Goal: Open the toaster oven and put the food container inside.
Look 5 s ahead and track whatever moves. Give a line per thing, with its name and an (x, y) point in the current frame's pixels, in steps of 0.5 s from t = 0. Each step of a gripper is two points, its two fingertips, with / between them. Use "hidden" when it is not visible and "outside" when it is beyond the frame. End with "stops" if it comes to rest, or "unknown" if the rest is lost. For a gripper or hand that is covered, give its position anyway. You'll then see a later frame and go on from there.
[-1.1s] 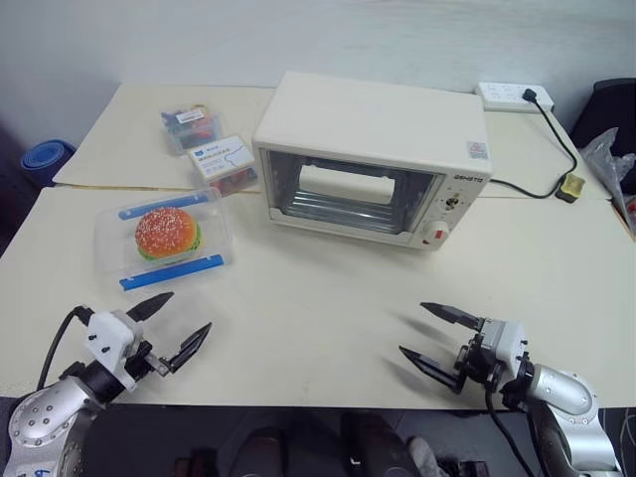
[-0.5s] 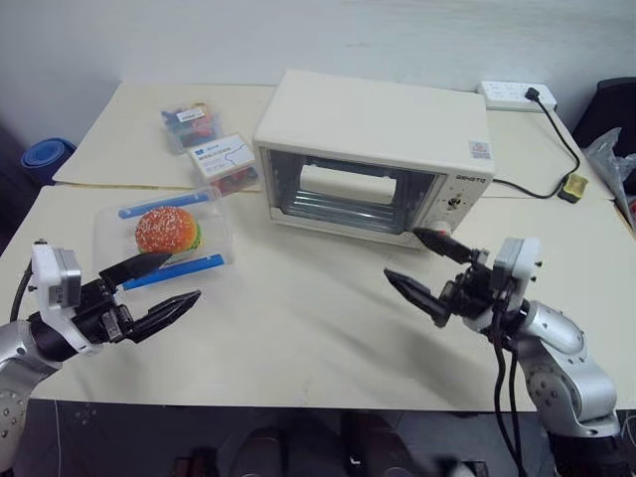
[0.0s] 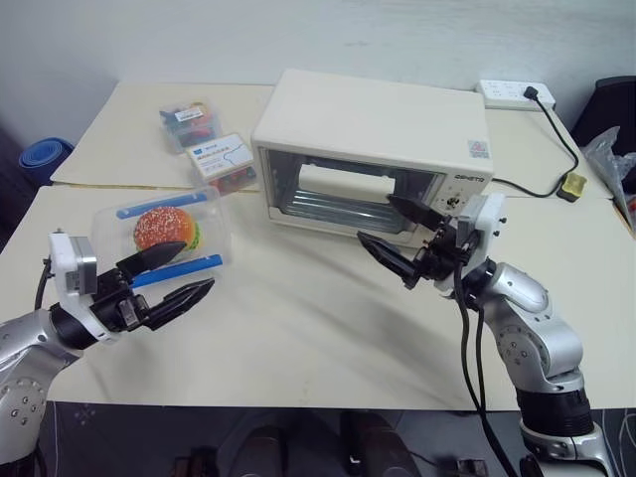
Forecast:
glass oven door with white handle: (345, 197) (345, 197) (344, 204) (342, 222) (339, 242) (337, 261) (336, 268) stops
clear food container with blue clips holding a burger: (163, 238) (163, 238) (163, 238) (163, 238) (165, 238) (167, 236) (168, 236) (172, 235) (164, 237) (149, 237) (224, 242)
left gripper: (187, 243)/(215, 279) (200, 239)/(229, 276) (206, 231)/(235, 269) (223, 210)/(242, 234) (261, 205)/(263, 209) (284, 250)/(287, 257) (211, 276)/(215, 285) (40, 288)/(41, 292) (80, 257)/(80, 260) (94, 252)/(94, 255) (163, 239)/(163, 242)
right gripper: (387, 196)/(357, 233) (388, 196)/(358, 234) (395, 210)/(364, 248) (382, 246)/(356, 294) (402, 277)/(379, 328) (438, 282)/(412, 328) (427, 251)/(404, 300) (388, 249)/(374, 310) (390, 244)/(371, 304) (391, 242)/(370, 301) (401, 253)/(379, 307)

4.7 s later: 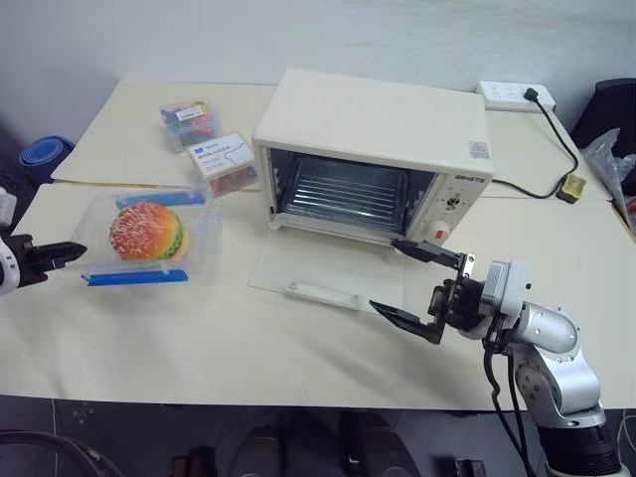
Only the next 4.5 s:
glass oven door with white handle: (330, 270) (336, 268) (332, 268) (338, 269) (339, 269) (336, 269) (331, 268) (331, 268) (329, 248) (349, 196)
clear food container with blue clips holding a burger: (145, 236) (277, 246) (332, 251) (340, 253) (345, 232) (351, 195) (350, 184) (347, 187) (347, 187) (352, 185)
left gripper: (86, 246)/(86, 249) (214, 234)/(214, 236) (278, 224)/(278, 228) (260, 281)/(260, 285) (275, 276)/(275, 280) (306, 228)/(307, 231) (295, 231)/(296, 235) (206, 245)/(213, 299) (196, 204)/(218, 246) (176, 270)/(202, 312)
right gripper: (391, 242)/(370, 301) (407, 260)/(385, 311) (436, 274)/(407, 321) (385, 326)/(376, 344) (363, 300)/(362, 305) (359, 225)/(359, 229) (366, 222)/(365, 226) (422, 293)/(421, 297) (385, 259)/(384, 263) (420, 225)/(411, 249)

